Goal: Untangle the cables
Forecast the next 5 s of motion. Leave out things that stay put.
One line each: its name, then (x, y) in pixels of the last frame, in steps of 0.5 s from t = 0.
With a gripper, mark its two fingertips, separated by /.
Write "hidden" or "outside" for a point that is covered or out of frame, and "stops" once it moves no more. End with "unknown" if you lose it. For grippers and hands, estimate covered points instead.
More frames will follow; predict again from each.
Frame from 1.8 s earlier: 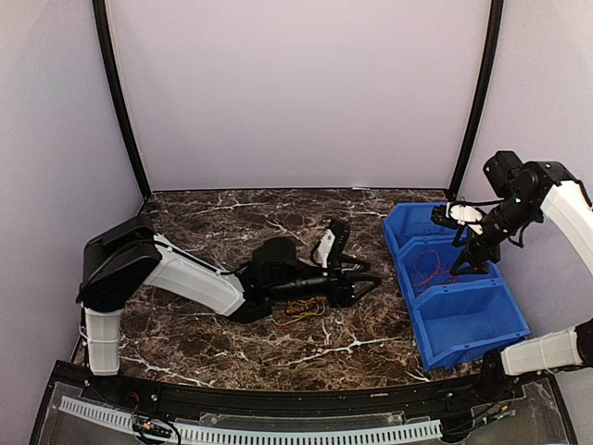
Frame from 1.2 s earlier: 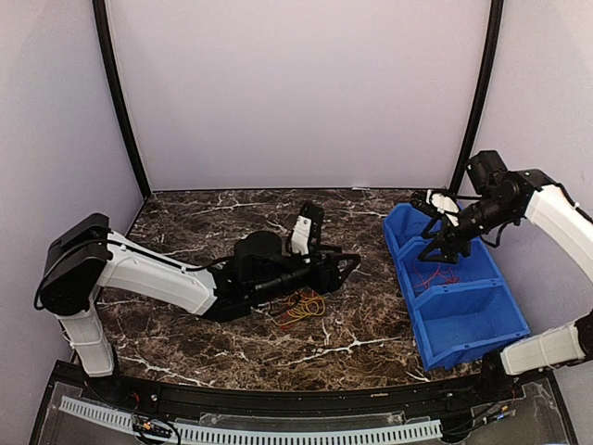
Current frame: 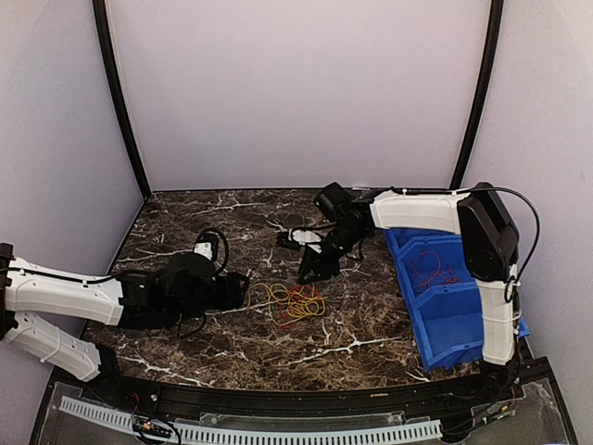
red cable: (297, 304) (297, 304) (297, 304) (297, 302) (295, 297) (294, 292) (291, 287) (279, 300) (236, 246) (134, 158) (169, 178)
yellow cable: (293, 303) (293, 303) (293, 303) (292, 303) (291, 304) (290, 304) (291, 304) (285, 313) (276, 314) (273, 310) (275, 308)
robot's left gripper: (225, 281)/(248, 280) (224, 284)/(247, 283) (226, 285)/(248, 284) (229, 287)/(251, 286) (246, 278)/(268, 281) (270, 259)/(289, 261) (285, 262)/(285, 262) (263, 271)/(264, 271) (208, 219)/(209, 219) (89, 62)/(89, 61) (128, 93)/(128, 92)
robot's right gripper: (300, 283)/(301, 274) (297, 290)/(297, 285) (297, 289)/(298, 279) (295, 281)/(295, 280) (290, 244)/(290, 244) (290, 251)/(290, 251) (294, 265)/(294, 256) (283, 301)/(285, 290) (278, 311)/(279, 305) (277, 309)/(278, 303) (283, 308)/(286, 296)

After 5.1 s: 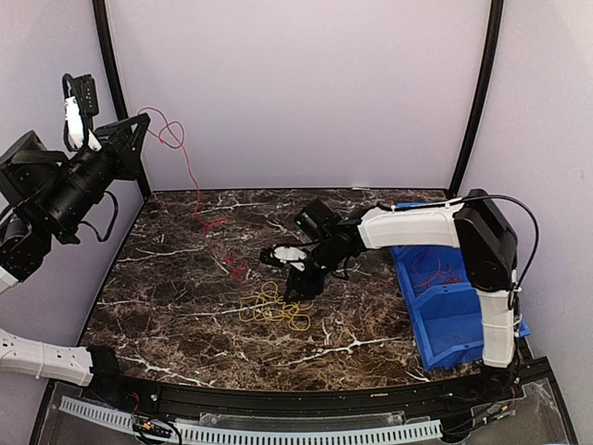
red cable: (199, 199) (212, 214) (261, 229) (255, 220) (243, 209) (240, 204) (239, 200) (223, 182) (179, 152) (192, 164) (187, 162)
yellow cable: (275, 308) (275, 308) (275, 308) (275, 308) (275, 308) (274, 306) (274, 305) (275, 306) (250, 302) (251, 314) (252, 318)
robot's left gripper: (147, 117)/(148, 117) (202, 154)/(203, 155) (230, 161)/(230, 162) (226, 139)/(227, 139) (211, 117)/(212, 117) (205, 114)/(206, 114) (204, 108)/(204, 108) (180, 64)/(181, 63) (135, 20)/(135, 19) (158, 51)/(158, 50) (146, 39)/(146, 38)
robot's right gripper: (286, 300)/(289, 286) (289, 252)/(292, 231) (282, 246)/(284, 217) (255, 245)/(257, 220) (247, 250)/(244, 239) (245, 242)/(248, 223) (230, 209)/(233, 196) (229, 243)/(229, 241) (231, 265)/(230, 261) (228, 251)/(232, 229) (226, 307)/(228, 301)

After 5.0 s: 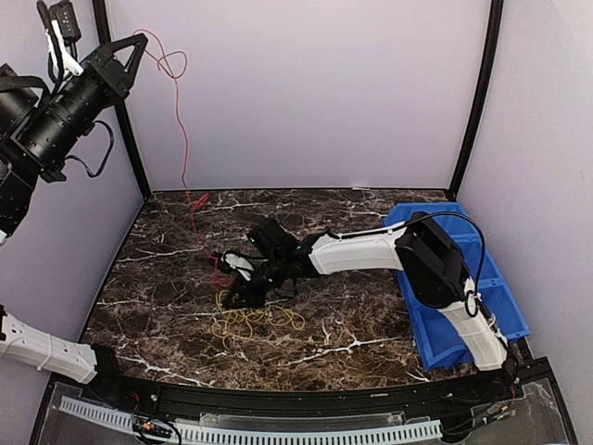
red cable: (187, 161) (139, 106) (151, 148) (218, 187) (224, 209) (226, 202) (205, 193) (182, 190) (222, 174) (247, 167) (269, 193)
yellow cable: (252, 318) (263, 316) (286, 300) stops
robot's left gripper: (144, 38)/(145, 37) outside (133, 35)/(133, 35) (177, 99)/(177, 98) (202, 122)/(203, 122) (199, 128)/(200, 127) (116, 53)/(116, 53) (135, 57)/(136, 56) (144, 55)/(145, 54) (188, 68)/(189, 68) (246, 91)/(247, 91)
robot's right gripper: (226, 306)/(227, 303) (250, 305)/(250, 305) (271, 268)/(276, 251) (257, 193)/(262, 169) (226, 215)/(225, 197) (222, 235)/(222, 235) (241, 270)/(241, 268) (240, 279)/(241, 263) (222, 277)/(215, 264) (246, 240)/(257, 224) (313, 211)/(325, 198)

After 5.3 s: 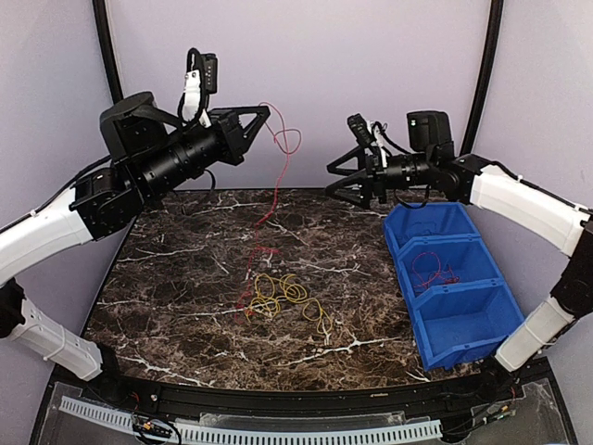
red cable: (268, 212) (288, 221) (307, 230) (312, 194) (330, 199) (329, 187) (330, 186) (334, 190) stops
robot's left gripper: (267, 111)/(267, 110) (278, 120)/(278, 120) (265, 163)/(286, 167) (265, 238)/(284, 250) (310, 262)/(332, 279) (341, 259)/(356, 269) (337, 266)/(353, 275) (346, 283)/(355, 289) (346, 288)/(354, 301) (347, 272)/(350, 275) (331, 276)/(345, 287)
robot's right gripper: (326, 192)/(328, 171) (309, 222)/(300, 207) (315, 181)/(314, 180) (325, 165)/(325, 164) (329, 158)/(329, 158) (339, 146)/(339, 145) (340, 144)/(340, 144) (342, 143)/(342, 143) (343, 146)/(342, 146) stops

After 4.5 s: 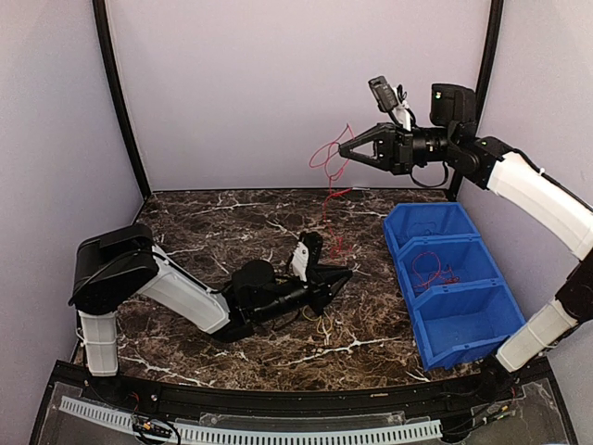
red cable: (335, 188) (335, 188) (335, 187) (337, 186) (348, 155) (358, 153) (355, 164) (353, 161) (355, 152) (369, 141) (396, 158)
robot's left gripper: (348, 271)/(351, 274) (331, 275)/(345, 286) (329, 272)/(342, 276) (342, 264)/(343, 265) (335, 281)/(335, 281) (322, 291)/(331, 294) (340, 256)/(351, 256) (353, 242)/(360, 241) (355, 239)/(355, 239) (335, 273)/(336, 273) (324, 296)/(324, 296)
robot's right gripper: (342, 151)/(342, 151) (342, 150)/(342, 150) (344, 148)/(344, 148) (344, 148)/(344, 148) (358, 109)/(358, 108) (367, 101)/(367, 101) (362, 116)/(362, 115) (361, 118)/(361, 118) (361, 118)/(361, 118) (391, 62)/(391, 62) (447, 50)/(447, 50)

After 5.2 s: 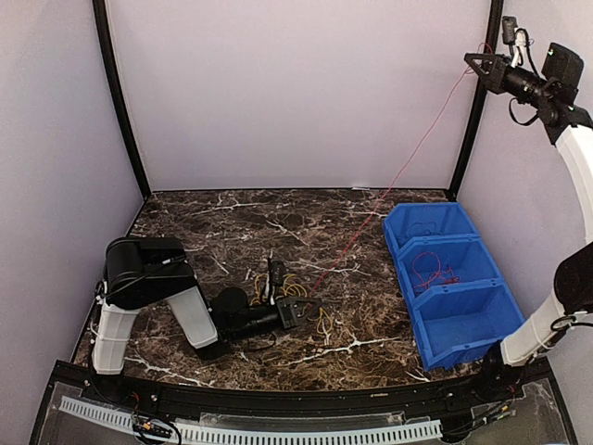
red cable: (408, 165) (428, 193) (442, 226) (436, 260) (441, 266) (439, 273) (439, 273) (439, 273) (439, 273) hidden hidden
robot's left gripper: (320, 301)/(320, 301) (353, 273)/(353, 273) (410, 245)/(410, 246) (424, 253)/(425, 253) (427, 259)/(429, 260) (415, 272)/(431, 277) (336, 229)/(357, 237) (254, 296)/(273, 298) (243, 300)/(260, 300) stops
robot's right gripper: (465, 57)/(466, 57) (472, 102)/(473, 102) (465, 196)/(465, 196) (452, 256)/(461, 251) (459, 245)/(471, 237) (458, 234)/(470, 225) (406, 247)/(411, 234) (346, 325)/(345, 309) (320, 323)/(316, 300) (321, 319)/(318, 308) (316, 300)/(316, 300)

